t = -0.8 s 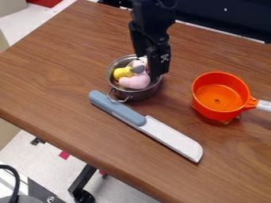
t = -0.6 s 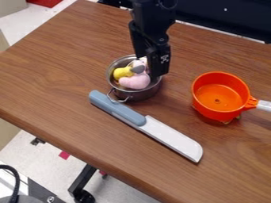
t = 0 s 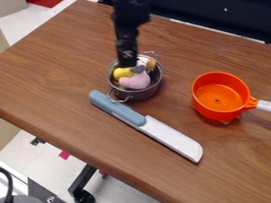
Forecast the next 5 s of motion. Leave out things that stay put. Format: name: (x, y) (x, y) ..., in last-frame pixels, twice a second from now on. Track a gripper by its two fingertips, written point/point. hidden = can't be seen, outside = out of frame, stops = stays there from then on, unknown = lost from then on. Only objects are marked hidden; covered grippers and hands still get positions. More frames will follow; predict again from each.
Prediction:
toy knife with yellow handle: (128, 72) (128, 72) (128, 72) (128, 72) (127, 72) (129, 72) (128, 73) (128, 69) (127, 58) (159, 54) (197, 61)
black robot gripper: (128, 67)/(128, 47) (119, 59)/(127, 39) (121, 68)/(133, 47) (122, 78)/(136, 57) (122, 89)/(138, 68) (126, 89)/(139, 69) (127, 83)/(136, 71) (127, 76)/(133, 67) (126, 65)/(131, 56) (159, 61)/(163, 52) (199, 69)/(200, 60)

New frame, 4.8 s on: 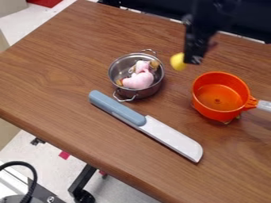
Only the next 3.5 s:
toy knife with yellow handle: (192, 56) (205, 70) (219, 83) (226, 96) (227, 103) stops
black robot gripper: (193, 64)/(195, 55) (208, 77)/(207, 68) (223, 90)/(219, 81) (227, 101)/(223, 83) (216, 96)/(209, 72) (191, 73)/(180, 52) (166, 50)/(151, 32) (146, 32)/(128, 15)

